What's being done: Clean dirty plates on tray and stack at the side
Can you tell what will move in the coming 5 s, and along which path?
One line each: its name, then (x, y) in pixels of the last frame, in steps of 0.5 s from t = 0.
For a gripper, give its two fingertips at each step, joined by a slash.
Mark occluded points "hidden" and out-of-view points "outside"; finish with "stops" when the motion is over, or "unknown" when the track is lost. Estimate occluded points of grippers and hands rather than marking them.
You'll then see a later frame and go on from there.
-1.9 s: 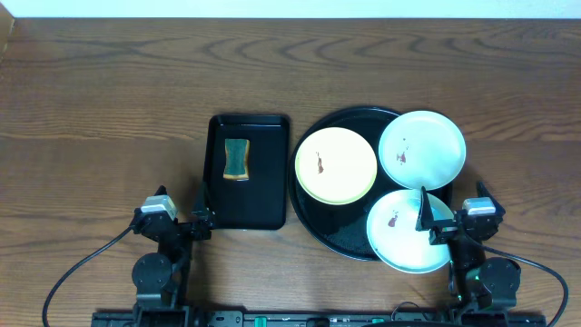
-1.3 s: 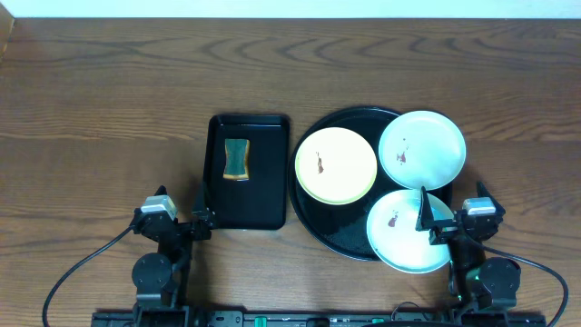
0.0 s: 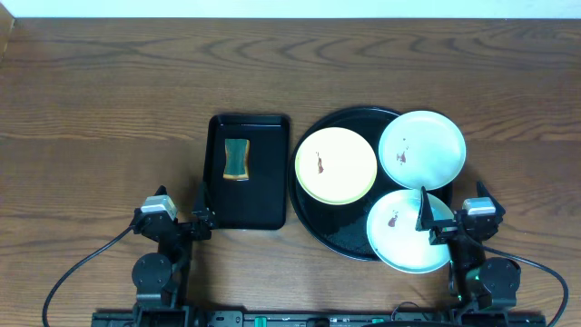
robot's left gripper: (165, 190)/(202, 184) (169, 192)/(205, 187) (151, 174)/(196, 164) (177, 155)/(217, 143) (186, 157)/(221, 147) (200, 158)/(233, 152) stops
robot's right gripper: (423, 188)/(474, 183) (423, 188)/(475, 183) (423, 185)/(476, 178) (431, 169)/(484, 163) (405, 144)/(433, 146) (379, 156)/(402, 158) (371, 170)/(386, 171) (362, 172)/(372, 172) (367, 173)/(377, 173) (368, 174)/(379, 174) (371, 181)/(379, 181)

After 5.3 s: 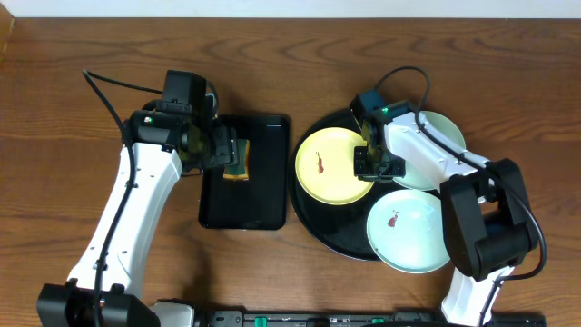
robot's left gripper: (200, 160)/(234, 154) (204, 159)/(236, 153) (207, 163)/(234, 158) (226, 169)/(251, 165) (235, 176)/(241, 176) (221, 164)/(249, 161) (221, 160)/(249, 157) (228, 147)/(243, 145) (219, 162)/(244, 159) (220, 164)/(241, 161) (228, 160)/(237, 159)

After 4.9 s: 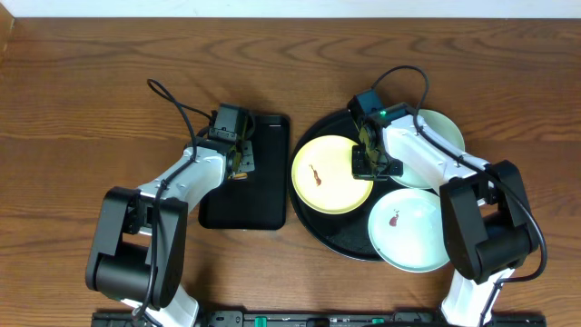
green and yellow sponge: (236, 160) (235, 160) (236, 160) (236, 160) (234, 161) (232, 158) (233, 150) (247, 158) (295, 155) (317, 159) (323, 168)
robot's left gripper: (226, 161)/(239, 159) (221, 154)/(240, 150) (222, 162)/(241, 159) (232, 161)/(234, 161) (226, 157)/(228, 157) (229, 161)/(231, 161) (229, 147)/(231, 147) (237, 155)/(239, 155) (291, 147)/(293, 147) (328, 172)/(330, 172) (323, 170)/(325, 170)

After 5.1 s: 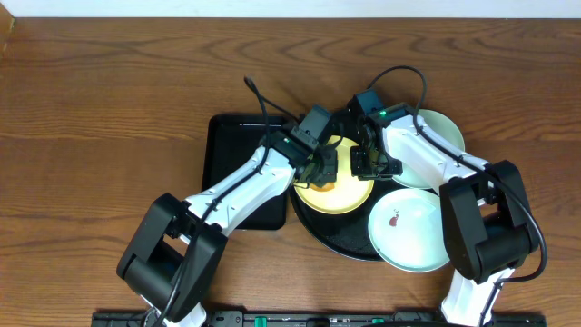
robot's left gripper: (322, 172)/(324, 171) (323, 171)/(325, 171) (328, 172)/(330, 172) (323, 174)/(325, 173) (318, 172)/(328, 171) (312, 172)/(325, 171) (320, 174)/(323, 174) (320, 175)/(322, 175) (309, 169)/(311, 169) (302, 165)/(304, 165) (294, 158)/(296, 158)

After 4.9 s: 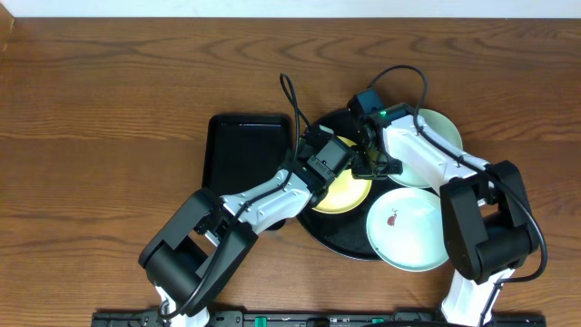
robot's left gripper: (295, 158)/(297, 159) (297, 141)/(299, 142) (322, 155)/(324, 156) (325, 156)/(328, 156) (310, 151)/(312, 151) (302, 152)/(304, 153) (298, 152)/(300, 152) (296, 140)/(299, 141) (301, 153)/(303, 154) (309, 156)/(311, 157) (301, 159)/(303, 160)

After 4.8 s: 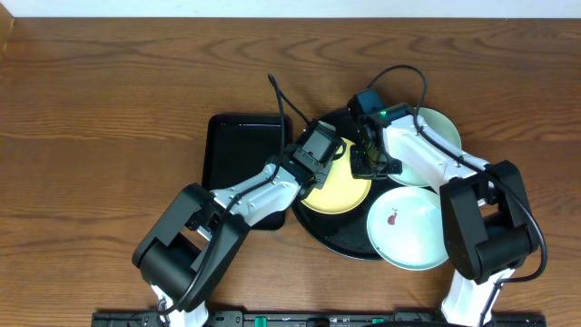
yellow plate: (330, 174) (330, 174) (330, 174) (330, 174) (330, 174) (332, 178) (336, 175) (346, 169) (363, 155) (361, 152) (354, 143)
robot's left gripper: (305, 159)/(307, 159) (298, 154)/(300, 154) (242, 159)/(244, 159) (230, 169)/(233, 168) (220, 169)/(247, 162) stops
robot's right gripper: (370, 175)/(370, 175) (369, 175)/(370, 175) (368, 176)/(371, 176) (364, 175)/(374, 175) (369, 174)/(369, 174) (371, 169)/(371, 169) (374, 167)/(374, 167) (386, 161)/(386, 161) (403, 140)/(403, 140) (392, 132)/(392, 132) (374, 132)/(374, 132)

